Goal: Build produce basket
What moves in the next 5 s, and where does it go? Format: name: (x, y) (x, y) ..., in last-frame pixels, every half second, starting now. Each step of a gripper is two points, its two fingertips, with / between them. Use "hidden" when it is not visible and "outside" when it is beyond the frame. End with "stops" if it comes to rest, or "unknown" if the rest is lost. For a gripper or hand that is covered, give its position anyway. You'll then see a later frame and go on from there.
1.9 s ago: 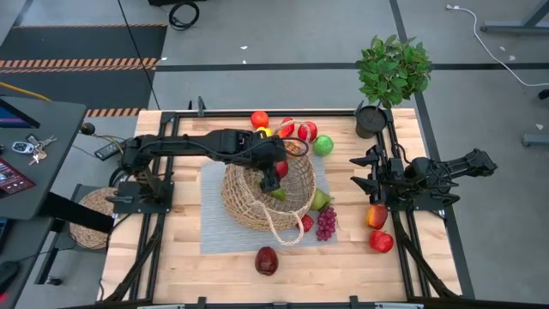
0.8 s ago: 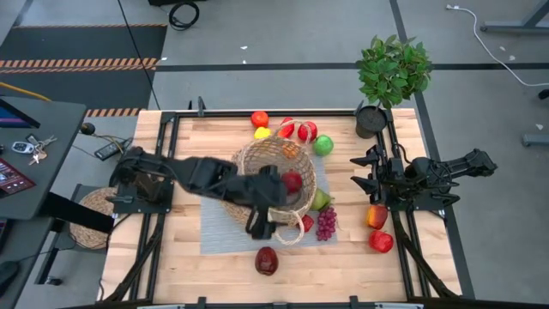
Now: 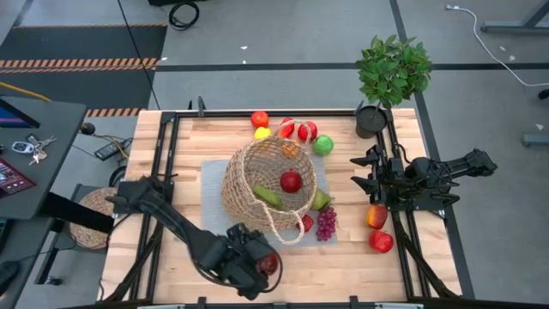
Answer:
dark red apple: (267, 261) (267, 261) (267, 261) (267, 261) (267, 261) hidden hidden hidden (300, 270) (302, 246) (306, 206)
robot's left gripper: (255, 240)/(267, 266) (251, 250)/(268, 269) (249, 248)/(270, 262) (254, 249)/(275, 258) (249, 252)/(270, 262) (250, 254)/(269, 265) (252, 254)/(268, 264) (264, 256)/(279, 268) (287, 257)/(299, 276) (315, 239)/(321, 263) (328, 194)/(334, 217)

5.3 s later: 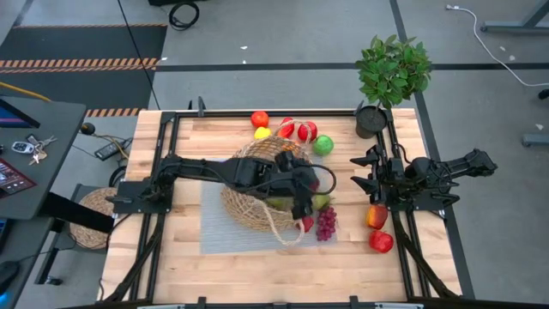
dark red apple: (308, 183) (296, 165) hidden hidden (274, 167) (273, 163) (275, 171) (277, 175) (277, 178) (273, 179) (272, 178)
robot's left gripper: (304, 169)/(313, 190) (293, 151)/(295, 173) (292, 149)/(289, 170) (292, 167)/(286, 186) (281, 161)/(279, 180) (279, 152)/(280, 171) (286, 168)/(279, 187) (288, 169)/(280, 187) (286, 172)/(279, 189) (279, 175)/(274, 191) (280, 169)/(277, 190)

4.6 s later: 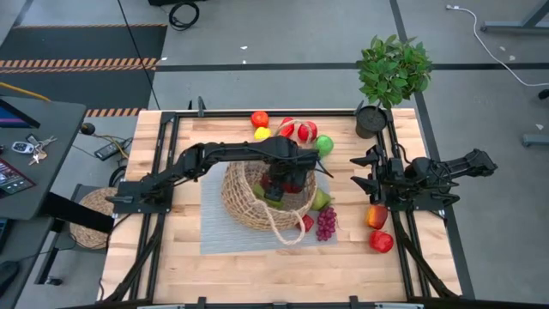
robot's left gripper: (280, 174)/(275, 191) (278, 167)/(275, 188) (279, 156)/(277, 180) (263, 138)/(263, 168) (231, 142)/(233, 172) (218, 148)/(224, 173) (212, 150)/(218, 173) (211, 156)/(216, 177) (215, 164)/(218, 185) stops

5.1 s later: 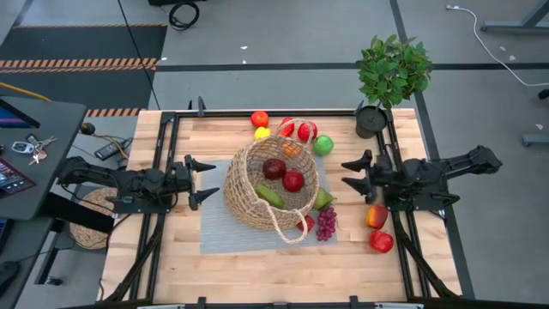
green pear: (322, 198) (322, 198) (322, 198) (322, 198) (322, 196) (323, 195) (326, 190) (331, 179) (323, 154) (323, 147) (311, 149)
robot's right gripper: (340, 177)/(340, 164) (324, 202)/(326, 188) (321, 212)/(325, 196) (319, 208)/(324, 187) (315, 205)/(320, 185) (315, 203)/(319, 185) (320, 198)/(325, 180) (326, 187)/(330, 167) (326, 166)/(325, 143) (326, 160)/(327, 134) (309, 163)/(315, 135)

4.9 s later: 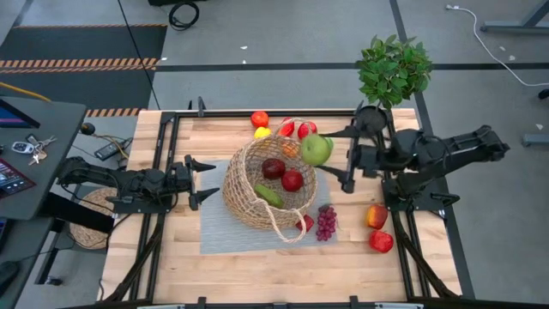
green pear: (315, 149) (295, 146) (283, 154) (276, 160) (275, 159) (277, 149) (278, 139) (277, 142) (275, 152) (275, 163) (275, 174)
robot's right gripper: (315, 165)/(319, 137) (291, 160)/(298, 139) (279, 166)/(280, 155) (275, 169)/(274, 163) (273, 169)/(275, 159) (272, 162)/(279, 143) (275, 148)/(284, 124) (274, 155)/(282, 133) (273, 160)/(279, 144) (274, 159)/(275, 146) (276, 169)/(273, 154)

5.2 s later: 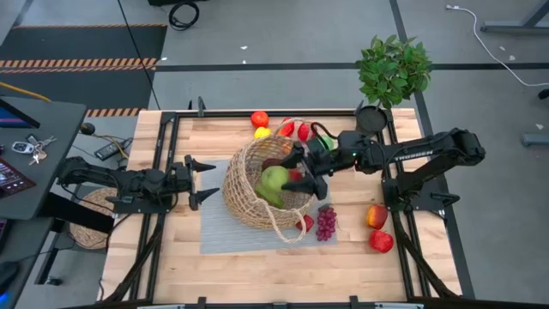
dark red apple: (273, 168) (273, 168) (272, 168) (272, 168) (260, 166) (252, 166) stops
green pear: (275, 179) (278, 176) (281, 170) (285, 163) (282, 163) (272, 165) stops
robot's right gripper: (282, 185)/(274, 167) (283, 186)/(278, 163) (276, 183)/(279, 162) (281, 172)/(287, 153) (285, 172)/(292, 150) (293, 159)/(301, 134) (317, 149)/(329, 129) (323, 145)/(337, 131) (319, 145)/(332, 132) stops

